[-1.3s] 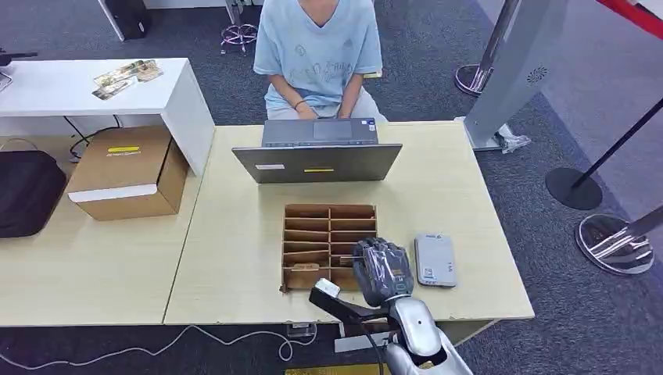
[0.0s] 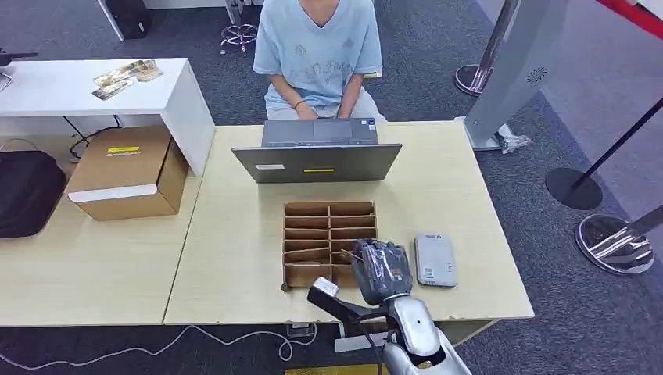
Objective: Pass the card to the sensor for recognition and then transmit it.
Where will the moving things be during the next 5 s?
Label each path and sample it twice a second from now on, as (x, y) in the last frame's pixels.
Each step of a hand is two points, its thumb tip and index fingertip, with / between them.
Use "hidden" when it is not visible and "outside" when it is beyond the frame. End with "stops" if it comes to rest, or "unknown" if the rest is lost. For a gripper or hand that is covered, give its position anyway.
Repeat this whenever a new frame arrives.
small tan printed card: (353, 257) (352, 254) (355, 247) (357, 239) (355, 233) (356, 184) (348, 147) (339, 110) (337, 107) stops
five-fingered robot hand: (355, 260)/(358, 253) (357, 257)/(358, 248) (360, 250)/(359, 243) (364, 243)/(359, 236) (365, 237)/(362, 229) (371, 195)/(365, 185) (360, 154)/(354, 145) (348, 113)/(343, 104) (345, 106)/(340, 97) (347, 108)/(342, 99) (353, 105)/(347, 70)
human hand on the left: (318, 118)/(317, 126) (318, 118)/(317, 126) (318, 118)/(317, 126) (318, 118)/(317, 126) (318, 118)/(317, 126) (318, 118)/(317, 126) (316, 93)/(318, 102) (313, 68)/(320, 77) (315, 103)/(327, 113) (335, 107)/(334, 114) (334, 101)/(331, 110)

